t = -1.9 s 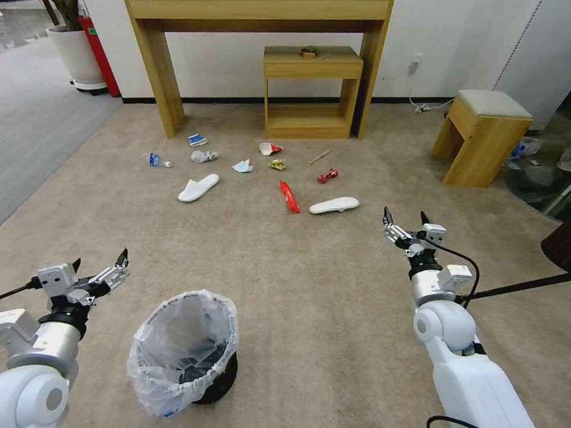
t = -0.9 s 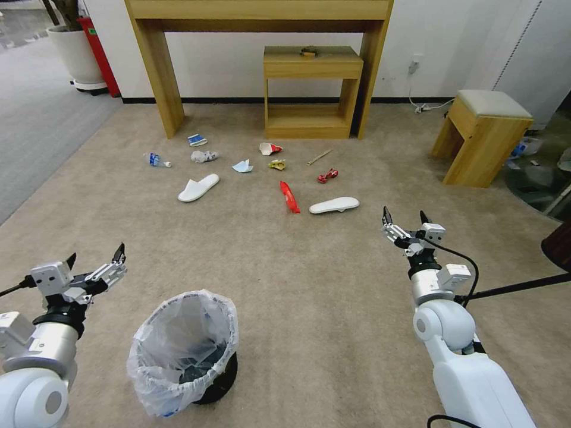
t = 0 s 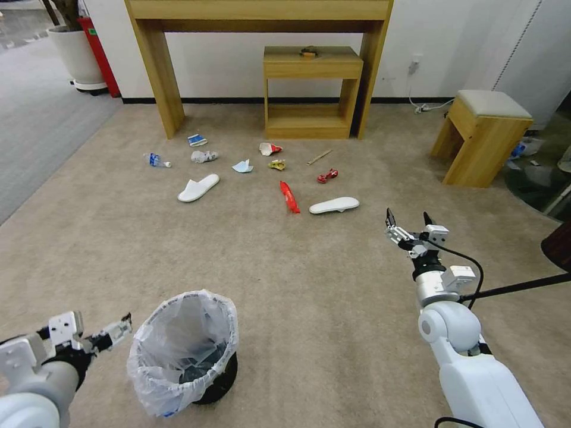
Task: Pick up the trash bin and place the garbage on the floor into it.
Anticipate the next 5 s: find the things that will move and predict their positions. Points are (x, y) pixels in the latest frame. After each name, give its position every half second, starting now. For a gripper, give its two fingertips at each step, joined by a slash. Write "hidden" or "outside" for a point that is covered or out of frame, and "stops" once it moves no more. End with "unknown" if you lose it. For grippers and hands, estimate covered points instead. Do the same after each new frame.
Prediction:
black trash bin with white liner: (184, 352) (184, 352) (184, 352) (184, 352) (184, 352) (184, 352) (186, 354) (190, 354) (186, 337) (179, 319) (182, 314)
robot's left gripper: (84, 335)/(132, 318) (112, 365)/(158, 345) (120, 370)/(165, 351) (130, 360)/(169, 342) (131, 362)/(171, 345) (137, 361)/(172, 345) (151, 358)/(164, 352) (158, 356)/(159, 356) (151, 332)/(152, 332) (146, 326)/(146, 326) (146, 313)/(146, 313)
robot's right gripper: (426, 214)/(389, 211) (423, 215)/(386, 212) (426, 220)/(389, 217) (426, 229)/(389, 225) (423, 231)/(387, 226) (423, 232)/(387, 227) (421, 232)/(385, 227) (421, 233)/(385, 229) (425, 231)/(388, 226) (428, 232)/(391, 227) (440, 239)/(400, 236)

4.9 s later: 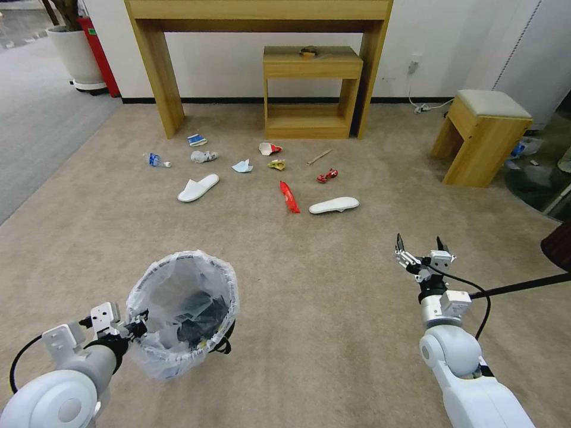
white slipper: (198, 188) (198, 188) (197, 189) (197, 191) (196, 192) (194, 196) (205, 196) (236, 196) (254, 197) (272, 197) (290, 198)
long red wrapper: (289, 197) (289, 197) (289, 198) (289, 199) (289, 201) (289, 205) (300, 206) (333, 206) (352, 207) (370, 207) (389, 208)

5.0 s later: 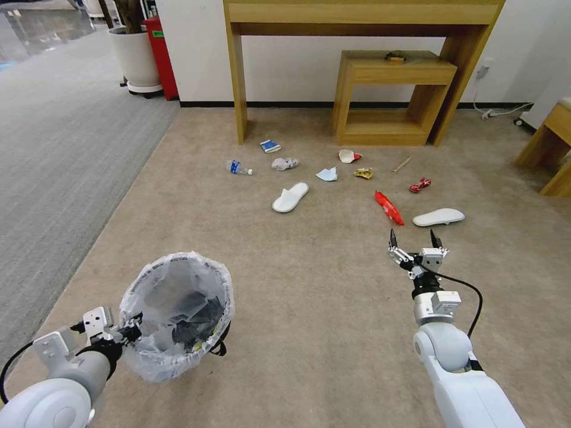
white slipper: (290, 198) (291, 215) (293, 229) (293, 231) (293, 238) (304, 249) (316, 259) (327, 270) (325, 275) (325, 285) (326, 289)
long red wrapper: (389, 208) (397, 226) (404, 241) (406, 244) (409, 252) (426, 265) (444, 277) (461, 290) (460, 294) (466, 306) (468, 310)
robot's right gripper: (432, 232)/(392, 231) (431, 233)/(391, 232) (430, 232)/(390, 231) (431, 230)/(391, 229) (431, 231)/(391, 230) (432, 232)/(392, 230) (430, 233)/(391, 232) (426, 234)/(387, 233) (425, 234)/(386, 233) (421, 234)/(383, 233) (409, 250)/(375, 245)

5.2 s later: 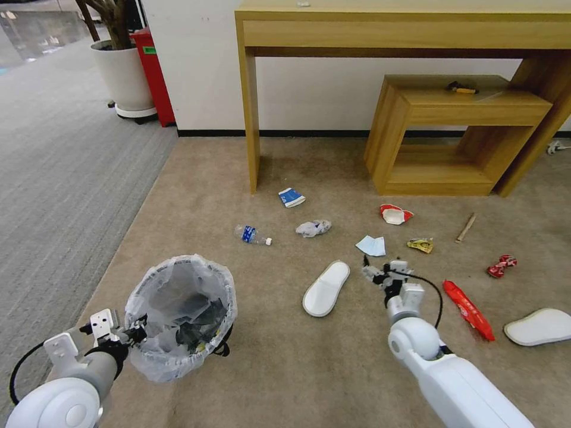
white slipper: (326, 289) (326, 289) (326, 289) (326, 289) (326, 289) (328, 288) (337, 288) (340, 281) (335, 264) (315, 230) (278, 177)
robot's right gripper: (395, 261)/(362, 259) (370, 289)/(339, 288) (342, 288)/(312, 288) (342, 293)/(313, 293) (339, 295)/(311, 296) (348, 296)/(322, 296) (348, 301)/(337, 301) (346, 304)/(346, 304) (339, 282)/(338, 282) (325, 247)/(325, 247) (290, 201)/(290, 201)

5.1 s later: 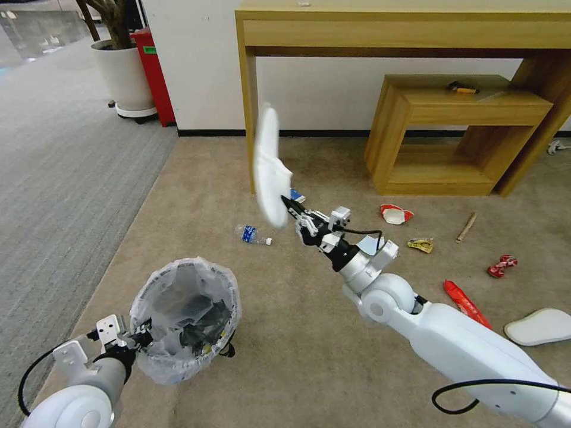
white slipper: (271, 167) (219, 166) (174, 193) (167, 224) (166, 252) (175, 275) (179, 282) (193, 316) (191, 320) stops
long red wrapper: (468, 310) (468, 310) (468, 310) (468, 310) (468, 310) (468, 310) (468, 310) (468, 310) (468, 310) (468, 310) (452, 310)
robot's right gripper: (285, 199)/(285, 199) (236, 200)/(236, 200) (201, 230)/(201, 230) (186, 259)/(186, 259) (198, 277)/(198, 278) (210, 279)/(203, 289) (217, 272)/(198, 298) (213, 239)/(183, 267) (290, 192)/(258, 205) (375, 214)/(344, 219) (390, 228)/(363, 231)

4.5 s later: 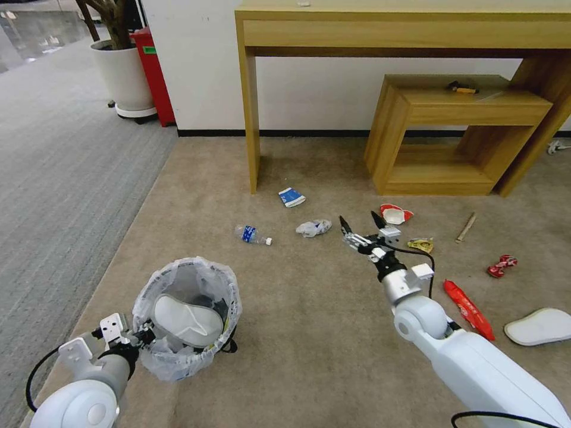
long red wrapper: (468, 310) (452, 310) (436, 310) (412, 311) (385, 311) (362, 311) stops
robot's right gripper: (375, 214)/(344, 219) (390, 228)/(363, 231) (392, 232)/(363, 236) (389, 233)/(361, 237) (389, 237)/(361, 241) (388, 251)/(360, 255) (402, 295)/(372, 296) (399, 318)/(370, 318) (394, 323)/(366, 323) (380, 327)/(357, 328) (370, 327)/(360, 328)

